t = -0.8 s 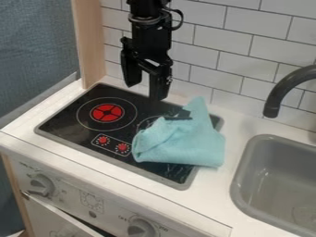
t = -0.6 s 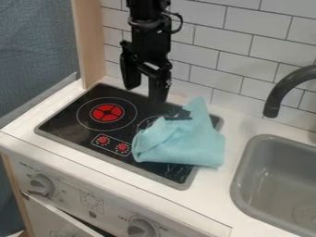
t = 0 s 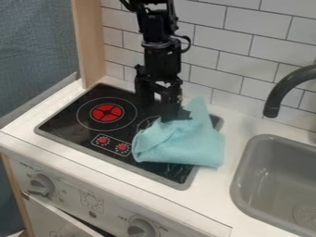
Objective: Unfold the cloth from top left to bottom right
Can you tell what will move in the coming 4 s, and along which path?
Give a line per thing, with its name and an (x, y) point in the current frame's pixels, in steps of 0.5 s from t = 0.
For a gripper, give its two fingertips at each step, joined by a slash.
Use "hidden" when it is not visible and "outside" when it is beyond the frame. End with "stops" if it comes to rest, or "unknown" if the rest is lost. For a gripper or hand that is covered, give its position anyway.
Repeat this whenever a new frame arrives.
light blue cloth: (182, 138) (182, 138) (182, 139) (181, 139) (183, 143) (184, 156) (182, 167) stops
black robot gripper: (145, 107)/(169, 122) (154, 116)/(171, 128) (162, 126)/(171, 133) (164, 129)/(169, 132) (170, 130)/(175, 132) (171, 165)/(177, 166) (164, 191)/(171, 193) (159, 170)/(174, 189) (156, 157)/(176, 187)

